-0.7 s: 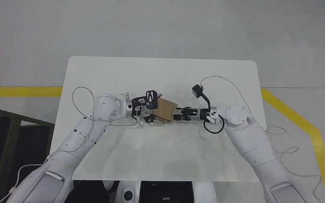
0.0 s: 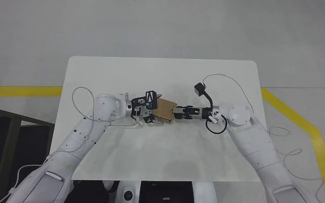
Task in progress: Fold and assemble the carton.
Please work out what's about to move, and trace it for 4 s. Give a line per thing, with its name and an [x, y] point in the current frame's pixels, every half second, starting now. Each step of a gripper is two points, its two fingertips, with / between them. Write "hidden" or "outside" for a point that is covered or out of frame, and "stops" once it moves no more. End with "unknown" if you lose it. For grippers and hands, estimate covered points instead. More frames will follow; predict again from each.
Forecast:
robot's left gripper: [161, 95]/[163, 124] [160, 94]/[163, 124] [161, 95]/[163, 125] [162, 95]/[163, 125] [153, 92]/[156, 122] [124, 71]/[136, 101] [102, 57]/[122, 79] [104, 52]/[123, 74] [103, 51]/[123, 73]
robot's right gripper: [172, 110]/[174, 112] [174, 111]/[175, 112] [175, 112]/[175, 112] [171, 112]/[171, 112] [173, 109]/[175, 111] [187, 99]/[189, 96] [211, 80]/[220, 65] [224, 63]/[241, 52] [224, 63]/[241, 52]

